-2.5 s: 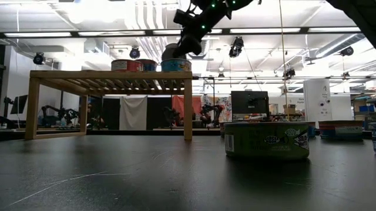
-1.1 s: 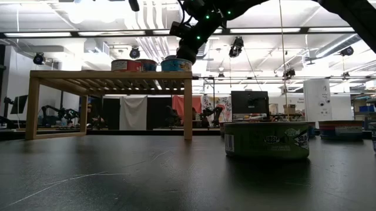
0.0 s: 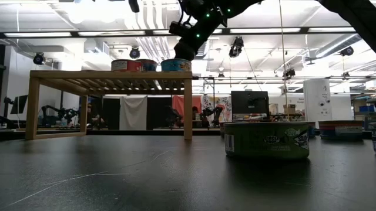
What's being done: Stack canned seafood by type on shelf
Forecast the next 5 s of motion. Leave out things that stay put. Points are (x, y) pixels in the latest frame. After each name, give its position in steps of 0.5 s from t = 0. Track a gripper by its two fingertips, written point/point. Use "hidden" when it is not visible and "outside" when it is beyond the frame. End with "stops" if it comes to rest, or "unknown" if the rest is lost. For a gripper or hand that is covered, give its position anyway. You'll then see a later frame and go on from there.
right gripper: (175, 69)/(172, 63) (175, 69)/(171, 63) (178, 57)/(173, 51) (181, 44)/(176, 38) (189, 31)/(185, 23) (206, 22)/(206, 8) outside outside (264, 41)/(262, 30) (256, 63)/(254, 57) (260, 108)/(257, 105)

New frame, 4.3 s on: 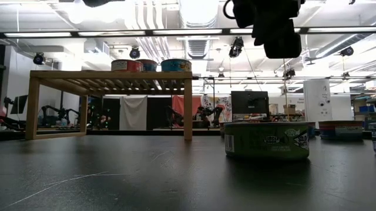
green tuna can: (267, 141) (267, 141) (251, 140) (226, 138) (213, 137) (208, 137) (208, 137) (206, 134) (202, 128) (198, 122) (201, 110)
left gripper: outside outside (139, 36)/(140, 31) (151, 61)/(154, 56) (175, 77)/(178, 73) (187, 93)/(190, 89) (190, 110)/(193, 105) (189, 122)/(193, 117) (183, 127)/(186, 122) (176, 133)/(179, 128) (174, 118)/(177, 113)
right gripper: (255, 45)/(253, 38) (258, 90)/(256, 86) (247, 120)/(244, 118) (225, 118)/(221, 116) (212, 95)/(208, 92) (216, 94)/(210, 88) (231, 108)/(221, 99) (237, 117)/(223, 103) (230, 119)/(212, 99) (222, 120)/(200, 95) (222, 111)/(201, 88)

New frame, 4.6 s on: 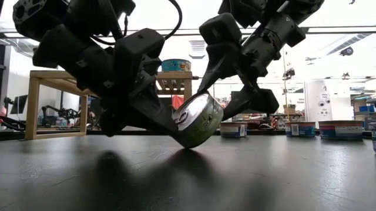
green tuna can: (197, 121) (202, 108) (208, 94) (213, 84) hidden hidden hidden hidden hidden (157, 0) (119, 27)
left gripper: (175, 134)/(178, 129) (174, 114)/(177, 109) (173, 94)/(176, 90) (173, 79)/(176, 74) outside outside outside outside outside (149, 1)/(160, 0) (112, 30)/(119, 20)
right gripper: (220, 121)/(198, 94) (222, 108)/(202, 86) (225, 95)/(206, 79) (226, 85)/(210, 73) outside outside outside outside outside (205, 0)/(203, 0) (203, 3)/(201, 0)

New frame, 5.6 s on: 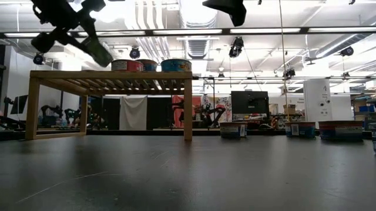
green tuna can: (97, 52) (88, 57) (86, 57) (85, 58) (82, 59) (82, 59) (83, 60) (81, 63) stops
left gripper: (90, 53)/(98, 44) (81, 59)/(90, 50) (79, 60)/(90, 50) (77, 63)/(92, 55) (75, 67)/(95, 55) (73, 67)/(96, 55) (72, 68)/(94, 56) (66, 70)/(90, 59) (64, 71)/(88, 61) (67, 65)/(90, 57) (70, 55)/(92, 50)

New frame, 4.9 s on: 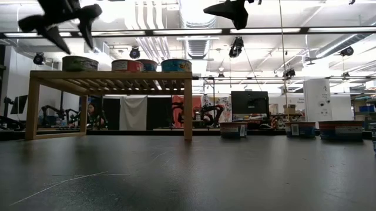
green tuna can: (80, 64) (80, 64) (80, 64) (78, 65) (73, 66) stops
left gripper: (70, 55)/(93, 50) (74, 56)/(89, 53) (78, 58)/(85, 57) (77, 60)/(80, 60) (71, 63)/(75, 62) (74, 60)/(77, 59) (91, 33)/(93, 31) outside outside outside outside
right gripper: (203, 11)/(201, 0) (204, 11)/(201, 0) (204, 11)/(201, 0) (204, 11)/(201, 0) (204, 11)/(201, 0) (204, 11)/(202, 0) (205, 14)/(203, 1) (218, 40)/(210, 16) (232, 65)/(226, 52) (244, 90)/(240, 86) (239, 113)/(236, 111)

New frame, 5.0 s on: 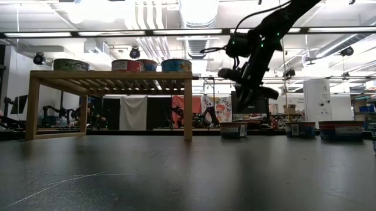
blue can with orange band: (233, 130) (233, 130) (236, 130) (238, 130) (238, 130) (240, 131) (248, 132) (255, 132) (255, 132) (255, 132) (229, 133)
right gripper: (239, 112)/(236, 111) (240, 121)/(237, 120) (242, 124)/(239, 123) (242, 124)/(239, 123) (242, 124)/(238, 123) (244, 123)/(240, 122) (253, 113)/(249, 111) (250, 80)/(246, 78) (260, 101)/(256, 100) (270, 123)/(266, 121) (254, 128)/(249, 126)

